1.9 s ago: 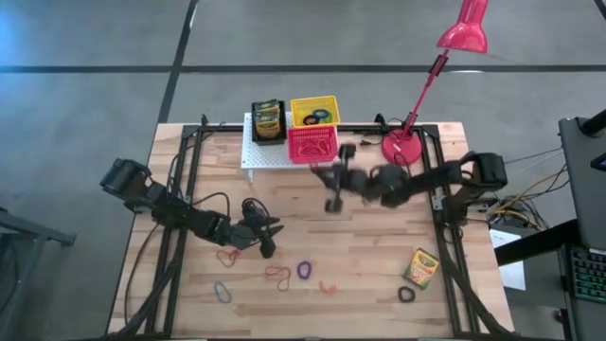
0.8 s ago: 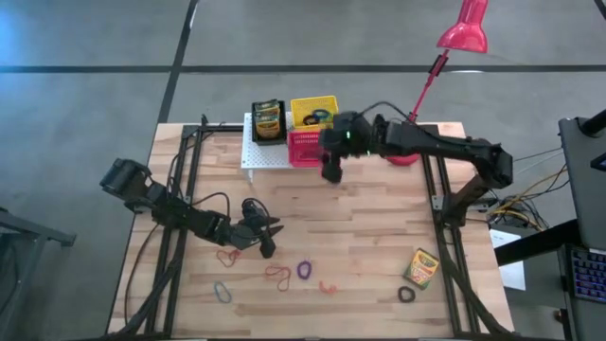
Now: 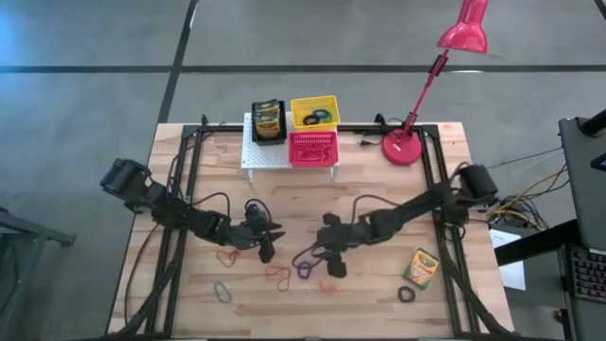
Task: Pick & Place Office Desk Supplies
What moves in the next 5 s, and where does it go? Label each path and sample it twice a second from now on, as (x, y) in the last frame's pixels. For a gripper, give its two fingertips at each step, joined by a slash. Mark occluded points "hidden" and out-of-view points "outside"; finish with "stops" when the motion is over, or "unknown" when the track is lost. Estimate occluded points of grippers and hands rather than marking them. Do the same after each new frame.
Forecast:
purple hair tie: (304, 270) (304, 270) (298, 270) (296, 251) (308, 154) (319, 110) (321, 111) (323, 114) stops
robot's left gripper: (282, 227)/(285, 233) (281, 232)/(284, 239) (281, 236)/(282, 244) (288, 233)/(289, 241) (293, 207)/(295, 215) (291, 189)/(294, 196) (293, 187)/(295, 194) (290, 197)/(293, 204) (290, 226)/(291, 234) (278, 279)/(278, 288) (297, 298)/(299, 307)
robot's right gripper: (314, 256)/(313, 247) (301, 268)/(300, 258) (308, 271)/(308, 269) (292, 256)/(292, 255) (302, 153)/(303, 152) (329, 103)/(329, 103) (325, 106)/(327, 102) (322, 107)/(325, 100) (315, 178)/(315, 172) (331, 253)/(330, 250) (340, 297)/(336, 289)

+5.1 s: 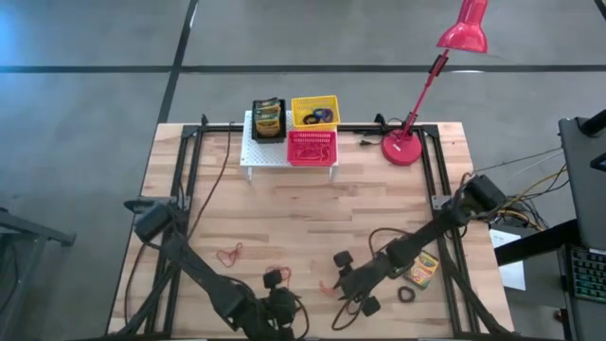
small orange rubber band: (328, 288) (328, 288) (324, 234) (321, 181) (316, 152) (311, 152) stops
robot's left gripper: (301, 297)/(303, 306) (308, 297)/(310, 306) (308, 297)/(311, 306) (303, 284)/(306, 292) (278, 254)/(282, 261) (279, 256)/(283, 263) (281, 256)/(285, 263) (283, 252)/(287, 260) (286, 247)/(291, 254) stops
robot's right gripper: (339, 300)/(334, 291) (334, 297)/(330, 289) (331, 286)/(331, 286) (322, 193)/(322, 192) (315, 153)/(315, 153) (315, 153)/(317, 144) (342, 198)/(343, 190) (416, 263)/(417, 260) (421, 268)/(421, 268) (403, 271)/(403, 271) (351, 263)/(351, 262)

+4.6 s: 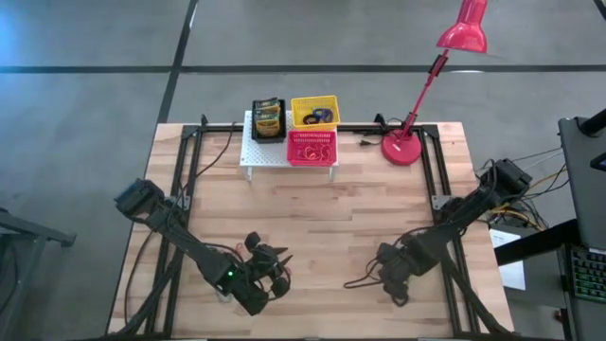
robot's left gripper: (288, 248)/(293, 255) (289, 248)/(293, 255) (306, 251)/(308, 258) (315, 250)/(315, 251) (319, 255)/(319, 255) (319, 254)/(319, 254) (312, 249)/(312, 249) stops
robot's right gripper: (395, 271)/(395, 271) (338, 257)/(338, 257) (343, 232)/(343, 232) (350, 232)/(350, 232) (343, 237)/(343, 237) (332, 241)/(332, 241) (331, 254)/(331, 254) (327, 255)/(328, 253) (331, 260)/(332, 249) (331, 263)/(332, 251) (329, 257)/(331, 245)

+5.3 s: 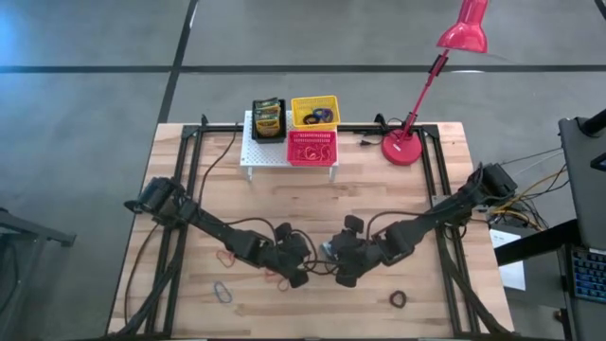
yellow crayon box: (330, 250) (330, 250) (334, 250) (341, 248) (346, 245) (341, 248) (337, 251) (330, 254) (328, 255) (330, 252) (332, 247)
robot's left gripper: (310, 252)/(310, 252) (309, 252)/(309, 252) (311, 252)/(311, 252) (321, 251)/(321, 251) (334, 253)/(334, 253) (332, 254)/(332, 254) (325, 259)/(325, 259) (314, 258)/(314, 258) (302, 245)/(302, 245) (313, 246)/(313, 250) (325, 256)/(325, 256)
robot's right gripper: (328, 256)/(330, 245) (327, 257)/(329, 246) (334, 247)/(337, 236) (348, 247)/(351, 237) (364, 242)/(367, 237) (357, 244)/(358, 242) (341, 247)/(341, 246) (337, 254)/(337, 254) (333, 253)/(333, 253) (341, 239)/(341, 238) (347, 238)/(351, 230)

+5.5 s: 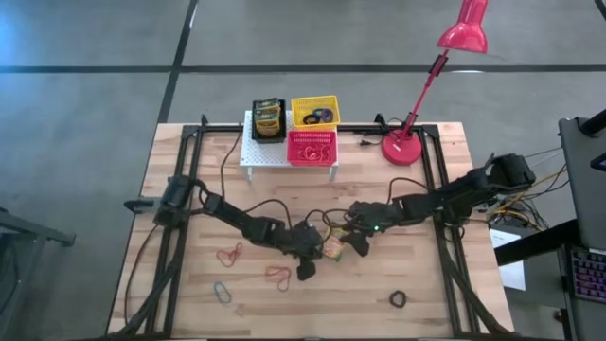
yellow crayon box: (334, 243) (334, 247) (329, 257) (331, 258) (330, 259) (324, 257) (318, 255) (315, 254) (311, 253) (307, 253) (306, 253)
robot's left gripper: (321, 255)/(321, 255) (321, 254)/(321, 254) (305, 247)/(305, 247) (319, 253)/(319, 253) (314, 253)/(314, 254) (310, 252)/(310, 252) (304, 247)/(304, 247) (308, 251)/(308, 251) (305, 251)/(305, 251) (302, 251)/(302, 251) (300, 250)/(300, 250)
robot's right gripper: (340, 243)/(342, 233) (337, 255)/(338, 244) (333, 265)/(334, 253) (354, 261)/(356, 256) (345, 259)/(345, 259) (330, 256)/(330, 256) (324, 247)/(324, 247) (343, 251)/(343, 251) (340, 252)/(340, 251) (325, 252)/(325, 251) (324, 251)/(325, 250)

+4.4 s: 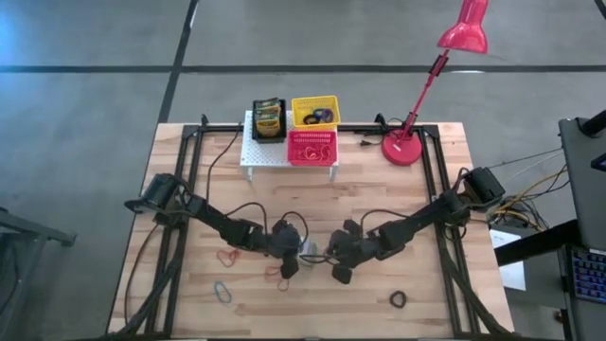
robot's left gripper: (302, 252)/(302, 252) (299, 250)/(299, 250) (303, 251)/(303, 251) (304, 253)/(304, 253) (307, 263)/(307, 263) stops
robot's right gripper: (327, 252)/(327, 252) (324, 251)/(325, 250) (324, 251)/(325, 250) (326, 250)/(326, 250) (318, 246)/(319, 245) (314, 230)/(314, 229) (328, 248)/(329, 242) (317, 254)/(318, 240) (309, 254)/(313, 239) (313, 256)/(317, 241) (313, 256)/(316, 244)

